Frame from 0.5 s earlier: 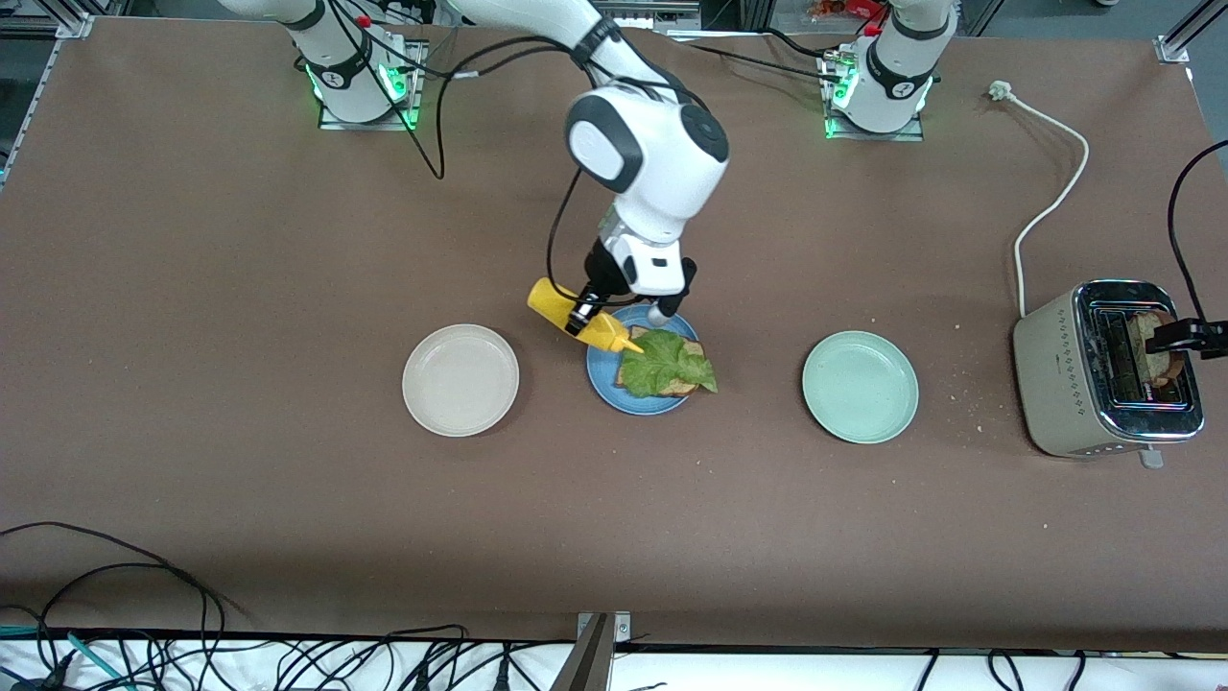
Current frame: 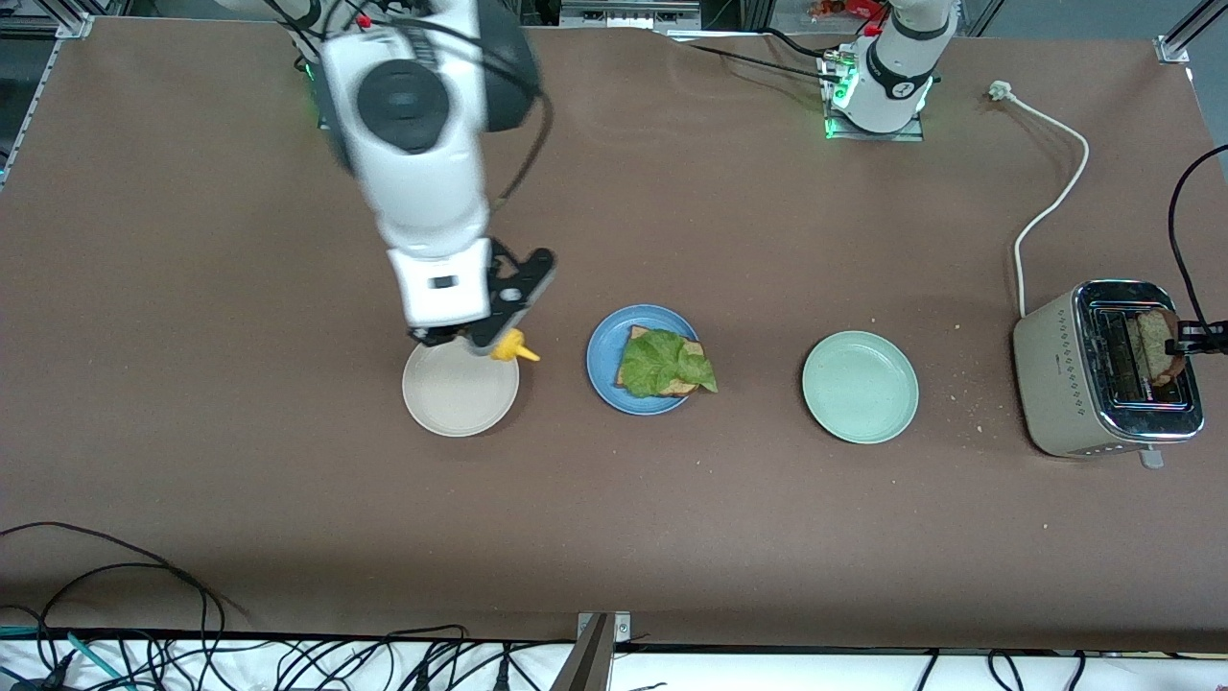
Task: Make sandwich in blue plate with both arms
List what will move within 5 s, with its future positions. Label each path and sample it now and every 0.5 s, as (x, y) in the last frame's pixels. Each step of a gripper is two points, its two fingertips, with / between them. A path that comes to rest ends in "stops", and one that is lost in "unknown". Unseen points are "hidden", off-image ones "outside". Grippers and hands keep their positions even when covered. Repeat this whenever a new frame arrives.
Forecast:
yellow mustard bottle: (476, 330) (381, 339) (286, 348) (253, 357) (288, 360) (312, 356) (315, 348) stops
toasted bread slice: (1153, 347) (1126, 334) (1098, 320) (988, 309) (812, 311) (705, 324) (671, 335) (656, 343) stops
robot's left gripper: (1169, 348)/(1177, 348) (1212, 338)/(1220, 339) (1194, 298)/(1200, 300) (1026, 301)/(1031, 304) (824, 301)/(827, 304) (711, 332)/(713, 335) (668, 339)/(670, 341) (679, 355)/(681, 357) (693, 364)/(704, 376) (714, 374)/(738, 402) (799, 387)/(840, 417)
robot's right gripper: (466, 333)/(467, 332) (342, 339)/(343, 338) (262, 353)/(263, 351) (261, 361)/(261, 359) (315, 365)/(315, 363) (331, 361)/(331, 360) (335, 347)/(334, 346) (337, 346)/(336, 344) (334, 364)/(331, 328) (305, 372)/(304, 321) (259, 367)/(257, 315)

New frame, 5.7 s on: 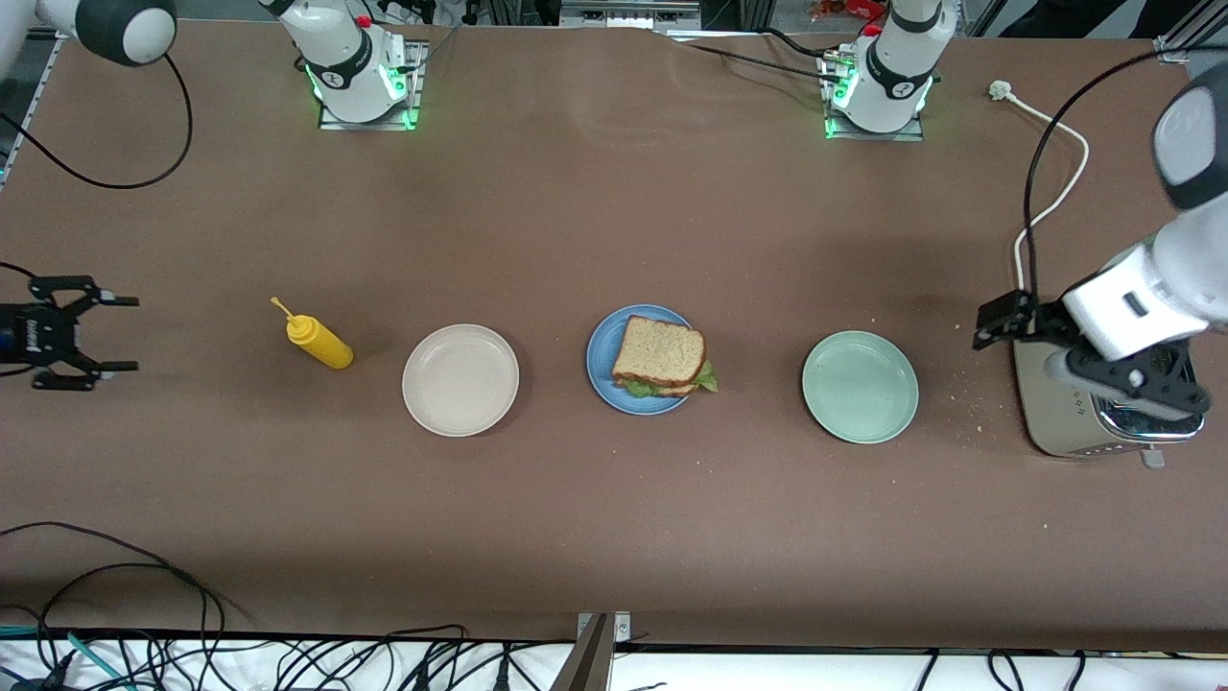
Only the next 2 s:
robot's left gripper: (975, 344)/(1046, 368) (1004, 266)/(1082, 285) (1001, 226)/(1081, 245) (987, 216)/(1066, 235) (992, 189)/(1074, 209)
robot's right gripper: (142, 363)/(143, 304) (91, 310)/(112, 256) (95, 264)/(160, 229) (151, 268)/(224, 254) (138, 262)/(212, 264)

